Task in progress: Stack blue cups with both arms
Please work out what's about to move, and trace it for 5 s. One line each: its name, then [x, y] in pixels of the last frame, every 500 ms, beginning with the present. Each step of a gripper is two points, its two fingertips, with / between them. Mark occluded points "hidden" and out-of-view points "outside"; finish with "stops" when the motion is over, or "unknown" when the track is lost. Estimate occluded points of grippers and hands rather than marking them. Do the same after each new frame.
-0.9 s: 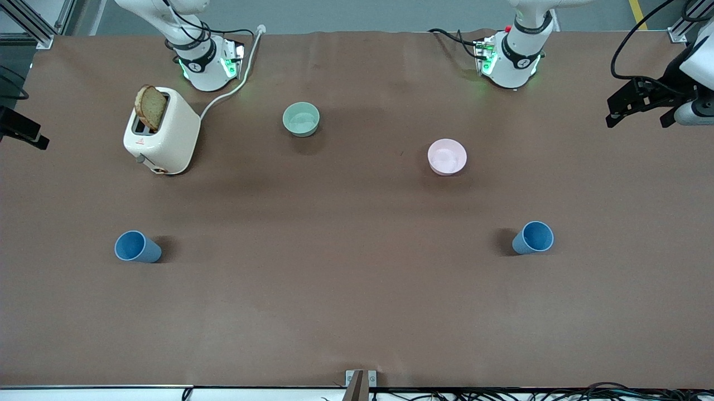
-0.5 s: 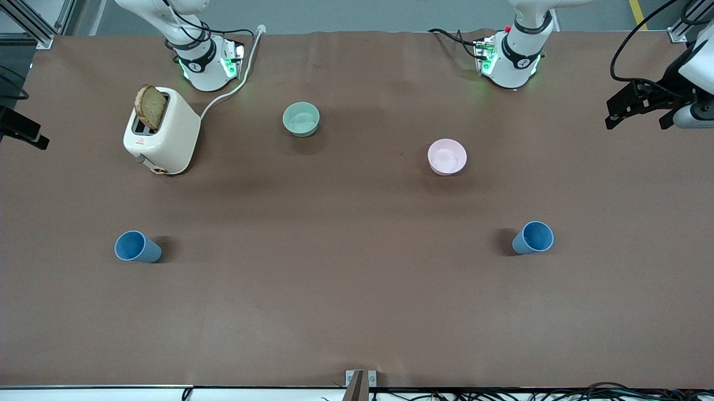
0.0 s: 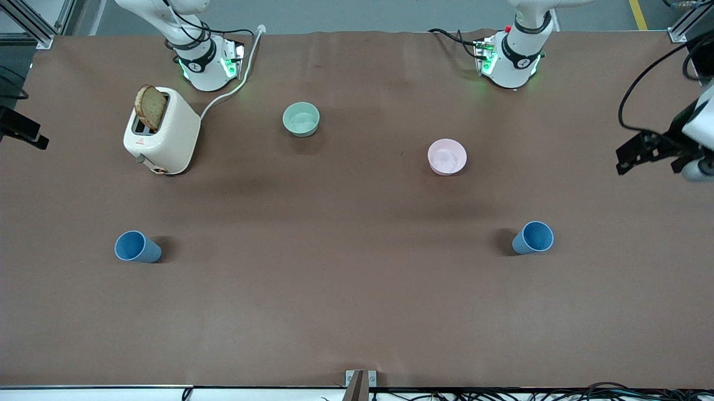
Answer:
blue cup: [137, 247] [137, 247] [137, 247] [137, 247] [136, 246] [130, 243] [110, 222] [80, 184] [77, 172] [143, 180] [236, 184]
blue cup: [532, 238] [532, 238] [532, 238] [532, 238] [532, 238] [530, 238] [533, 237] [491, 226] [402, 212] [359, 207] [350, 206]
robot's left gripper: [621, 169]/[671, 168] [591, 220]/[634, 219] [562, 239]/[595, 237] [539, 235]/[562, 234] [537, 230]/[549, 230] [540, 234]/[542, 234] [548, 238]/[550, 238] [517, 225]/[519, 224] [407, 203]/[409, 203] [360, 199]/[362, 199] [355, 204]/[368, 197]
robot's right gripper: outside/[46, 145] [5, 178]/[50, 178] [73, 227]/[109, 224] [101, 244]/[132, 243] [116, 247]/[131, 247] [121, 248]/[122, 248] [96, 226]/[97, 226] [61, 185]/[62, 185] [58, 172]/[59, 172] [121, 192]/[122, 192] [220, 182]/[221, 183]

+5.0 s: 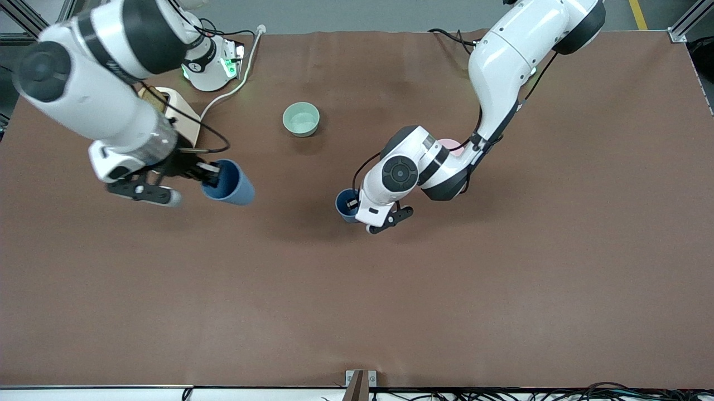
blue cup: [229, 184] [300, 186] [343, 191] [349, 193] [349, 196] [350, 202] stops
robot's left gripper: [356, 202]/[367, 196] [381, 226]/[409, 209] [503, 211]/[538, 196] [605, 157]/[652, 149] [618, 142]/[669, 140] [606, 126]/[657, 127] stops
robot's right gripper: [212, 183]/[213, 183] [283, 184]/[285, 184] [330, 188]/[331, 189] [335, 190]/[336, 190] [334, 194]/[335, 194] [334, 193]/[338, 194] [325, 196]/[344, 199] [188, 189]/[227, 205] [90, 183]/[134, 200] [13, 164]/[60, 174] outside/[37, 164]

